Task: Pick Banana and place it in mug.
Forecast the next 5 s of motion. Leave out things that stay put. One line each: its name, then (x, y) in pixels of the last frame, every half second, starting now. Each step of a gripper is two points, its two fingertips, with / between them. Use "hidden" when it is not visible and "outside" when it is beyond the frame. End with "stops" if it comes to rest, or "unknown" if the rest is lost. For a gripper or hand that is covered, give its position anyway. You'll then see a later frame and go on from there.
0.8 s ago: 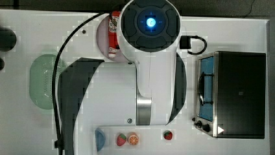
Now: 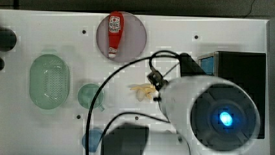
peeled yellow banana: (144, 91) hidden hidden hidden hidden hidden (144, 66) (106, 81) (90, 87) (92, 88) (93, 91)
gripper: (174, 104)/(154, 82) (152, 100)/(137, 86) (147, 99)/(132, 89) (144, 101)/(133, 94) (146, 95)/(141, 92) (151, 93)/(143, 88) (144, 90)/(135, 84) (100, 104)/(91, 98) (77, 110)/(70, 105) (88, 106)/(80, 97) (90, 108)/(76, 95)

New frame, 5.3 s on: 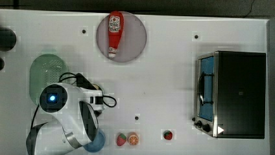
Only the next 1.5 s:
gripper: (93, 108)/(79, 94) (107, 97)/(92, 77) (163, 106)/(148, 78) (174, 113)/(158, 88)

